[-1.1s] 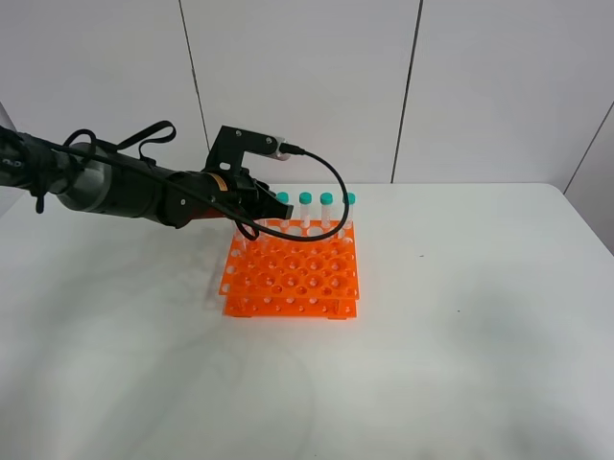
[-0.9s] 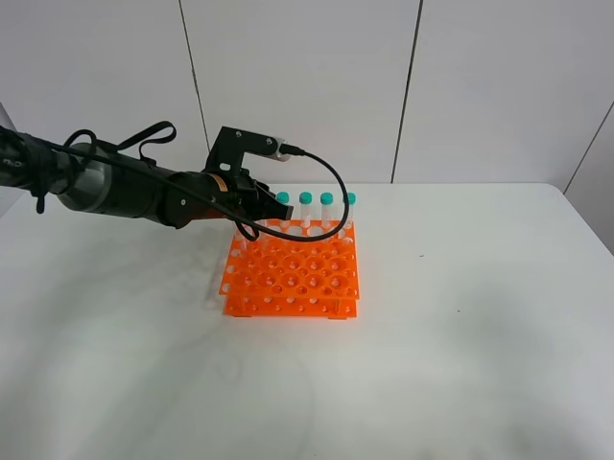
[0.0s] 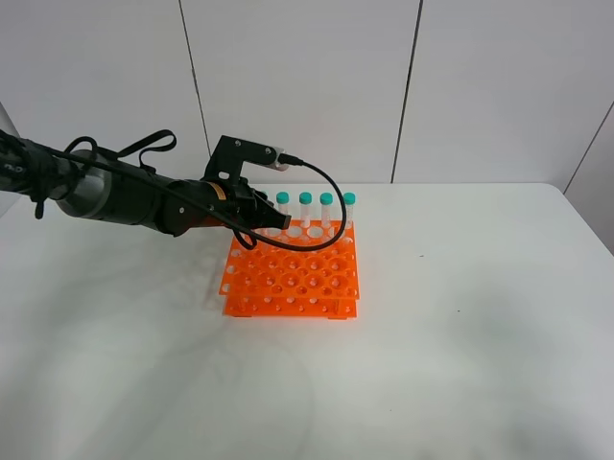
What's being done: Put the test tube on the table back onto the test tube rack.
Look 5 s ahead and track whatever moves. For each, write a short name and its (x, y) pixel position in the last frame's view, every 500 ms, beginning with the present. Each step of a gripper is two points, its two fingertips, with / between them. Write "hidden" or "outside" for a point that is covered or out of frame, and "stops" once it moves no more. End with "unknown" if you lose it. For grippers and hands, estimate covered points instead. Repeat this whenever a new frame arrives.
black robot gripper: (252, 209)/(265, 208) (253, 210)/(266, 209) (254, 211)/(266, 210) (254, 210)/(267, 209) (254, 210)/(267, 209) (254, 210)/(267, 209) (254, 218)/(267, 217) (249, 216)/(270, 214) (236, 195)/(269, 193) (206, 175)/(241, 174) (139, 187)/(177, 190)

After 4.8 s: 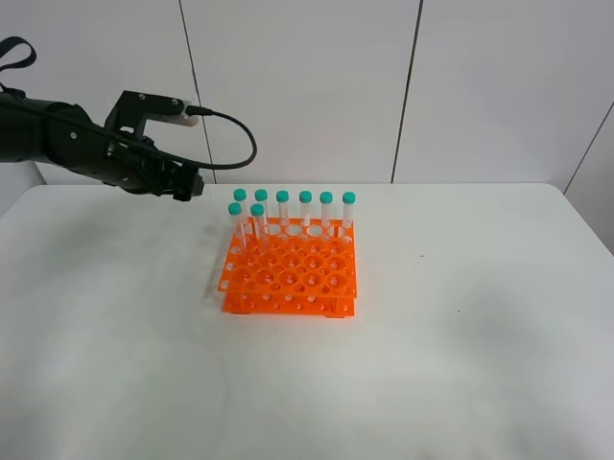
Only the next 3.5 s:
black robot gripper: (161, 181)/(199, 183) (93, 199)/(133, 204) outside outside outside outside outside outside

